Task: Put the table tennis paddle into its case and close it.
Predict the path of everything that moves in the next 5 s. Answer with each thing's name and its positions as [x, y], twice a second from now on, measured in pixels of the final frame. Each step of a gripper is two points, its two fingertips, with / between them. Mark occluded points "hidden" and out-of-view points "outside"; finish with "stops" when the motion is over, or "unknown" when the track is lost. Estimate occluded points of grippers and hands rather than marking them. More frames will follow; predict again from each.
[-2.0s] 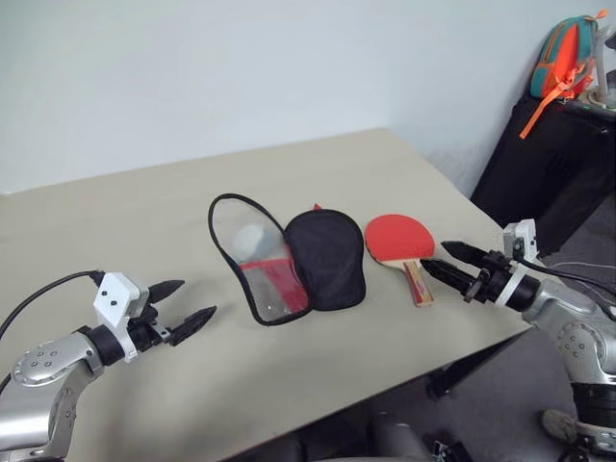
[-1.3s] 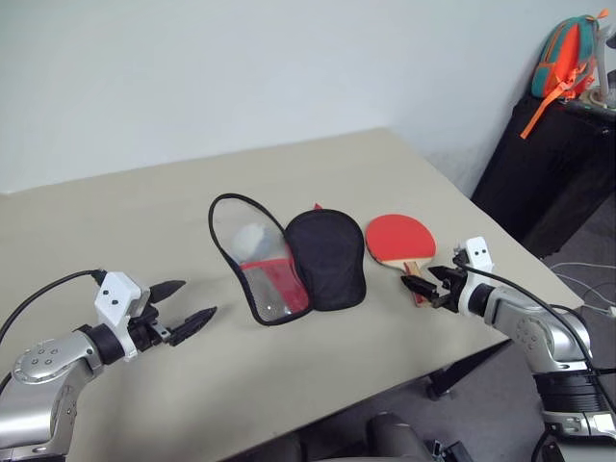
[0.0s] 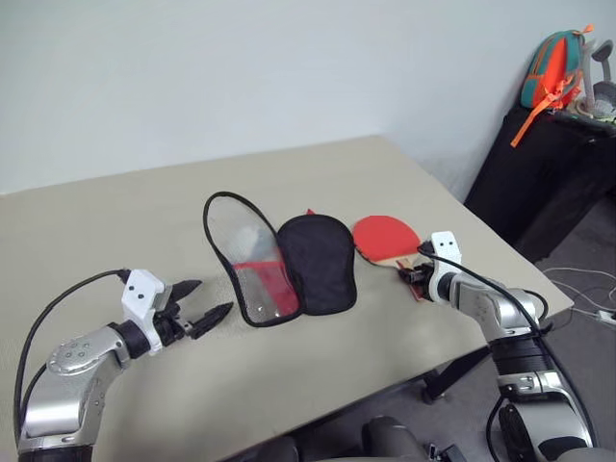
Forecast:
red table tennis paddle: [391, 248] [363, 230] [338, 222] [325, 228] [312, 234] [304, 236] [309, 242] [313, 250] stops
black and red paddle case: [283, 262] [282, 261] [279, 261] [276, 261] [273, 262] [273, 262] [275, 261] [277, 260] [283, 259] [309, 254] [313, 259]
left gripper: [233, 303]/[202, 281] [246, 297]/[217, 276] [252, 300]/[223, 279] [252, 300]/[223, 279] [252, 300]/[223, 279] [253, 301]/[224, 280] [256, 303]/[227, 282] [257, 304]/[228, 283] [266, 301]/[239, 279] [301, 290]/[275, 271] [309, 287]/[283, 280]
right gripper: [398, 271]/[410, 269] [370, 258]/[381, 255] [344, 252]/[356, 249] [333, 256]/[344, 253] [321, 259]/[333, 256] [314, 262]/[326, 259] [318, 266]/[330, 263] [319, 270]/[333, 267] [319, 248]/[349, 244] [384, 199]/[412, 208] [410, 203]/[434, 217]

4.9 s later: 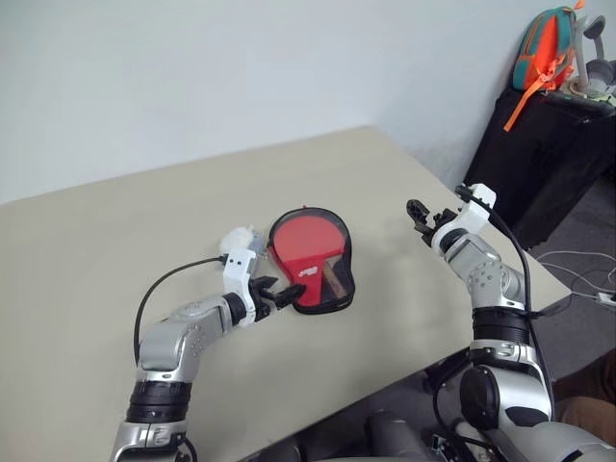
red table tennis paddle: [315, 251] [315, 251] [315, 253] [320, 270] [329, 288] [341, 294] [354, 305] [343, 306] stops
black and red paddle case: [313, 259] [314, 258] [315, 261] [321, 281] [331, 301] [343, 308] [355, 319] [344, 317] [342, 316] stops
blue and white plush zipper charm: [242, 246] [242, 246] [242, 247] [250, 244] [266, 245] [276, 252] [282, 261] [279, 260] [271, 258] [266, 256] [263, 256]
left gripper: [306, 287]/[278, 279] [320, 288]/[301, 285] [322, 296]/[312, 297] [324, 323]/[318, 324] [338, 348]/[332, 349] [356, 356]/[350, 357] [367, 368]/[360, 369] [346, 361]/[339, 362] [344, 360]/[337, 361] [326, 344]/[317, 343] [329, 300]/[319, 295]
right gripper: [409, 202]/[434, 216] [412, 209]/[435, 221] [415, 214]/[437, 226] [420, 218]/[442, 229] [421, 222]/[443, 232] [418, 229]/[440, 239] [416, 235]/[439, 244] [415, 236]/[437, 244] [416, 235]/[438, 243] [416, 234]/[438, 243] [411, 229]/[435, 239]

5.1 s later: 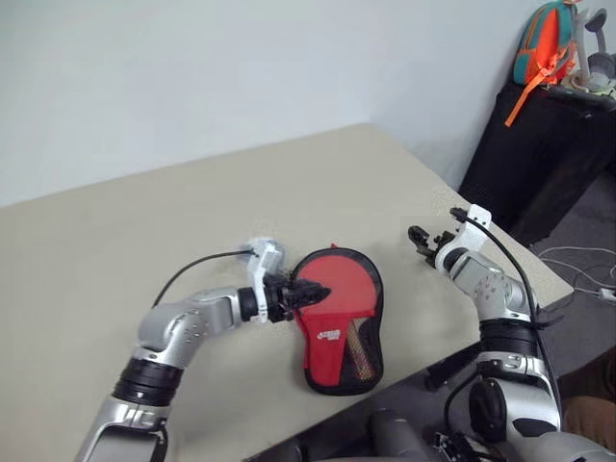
red table tennis paddle: [340, 303] [340, 303] [340, 303] [340, 303] [340, 303] [340, 303] [340, 303] [340, 303] [341, 305] [345, 307] [346, 320]
black and red paddle case: [339, 319] [339, 319] [339, 319] [339, 319] [338, 319] [337, 321] [338, 321] [338, 321] [339, 321] [343, 324] [344, 335]
left gripper: [330, 292]/[320, 285] [334, 314]/[323, 297] [338, 314]/[326, 296] [336, 314]/[324, 297] [333, 316]/[320, 298] [321, 309]/[308, 294] [301, 291]/[290, 279] [321, 291]/[308, 286] [299, 282]/[292, 283] [311, 285]/[304, 285] [305, 293]/[299, 294]
right gripper: [410, 228]/[434, 238] [390, 213]/[419, 219] [310, 193]/[339, 193] [278, 235]/[306, 226] [267, 254]/[293, 242] [277, 233]/[305, 223] [312, 184]/[338, 178] [342, 199]/[368, 199] [346, 202]/[372, 202] [355, 204]/[381, 205] [362, 208]/[389, 211]

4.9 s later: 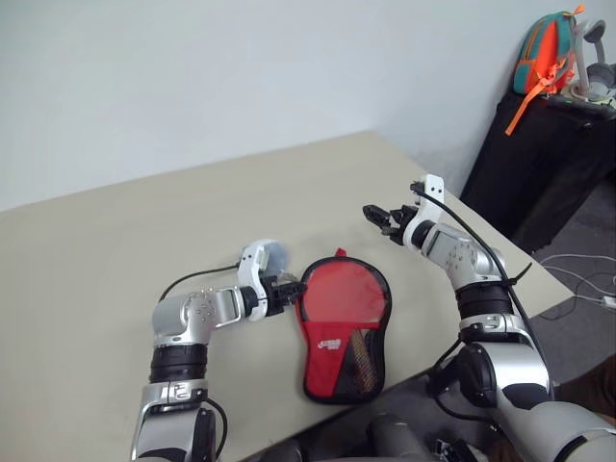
red table tennis paddle: [346, 313] [346, 346] [346, 346] [346, 346] [346, 347] [349, 347] [350, 347] [352, 347] stops
black and red paddle case: [345, 328] [344, 364] [344, 364] [344, 364] [344, 364] [347, 364] [348, 364] [350, 363] stops
blue and white plush zipper charm: [267, 258] [294, 272] [293, 272] [292, 272] [292, 273] [294, 275] [296, 277] [299, 270] [347, 252] [419, 266] [427, 310]
left gripper: [307, 287]/[301, 288] [297, 318]/[292, 320] [317, 322]/[308, 316] [336, 327]/[324, 311] [346, 327]/[334, 304] [341, 337]/[331, 312] [339, 346]/[329, 319] stops
right gripper: [363, 208]/[390, 211] [361, 209]/[388, 212] [357, 208]/[384, 209] [353, 206]/[380, 207] [334, 219]/[360, 215] [300, 252]/[324, 239] [273, 280]/[295, 259] [289, 266]/[302, 255] [345, 245]/[354, 239] [421, 258]/[430, 252] [426, 304]/[436, 295]

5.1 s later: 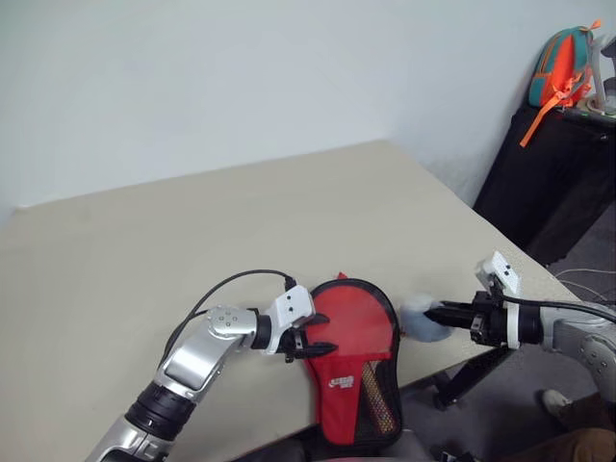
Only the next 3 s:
blue and white plush zipper charm: [425, 319] [436, 373] [430, 418] [412, 380] [384, 352] [396, 365] [409, 450]
left gripper: [338, 347]/[329, 320] [336, 350]/[326, 322] [335, 354]/[325, 325] [332, 355]/[323, 327] [330, 354]/[321, 326] [326, 348]/[316, 322] [298, 320]/[285, 304]
right gripper: [423, 313]/[434, 303] [434, 373]/[445, 358] [431, 416]/[441, 399] [411, 373]/[422, 359] [376, 332]/[389, 322] [377, 295]/[394, 281] [406, 257]/[423, 248]

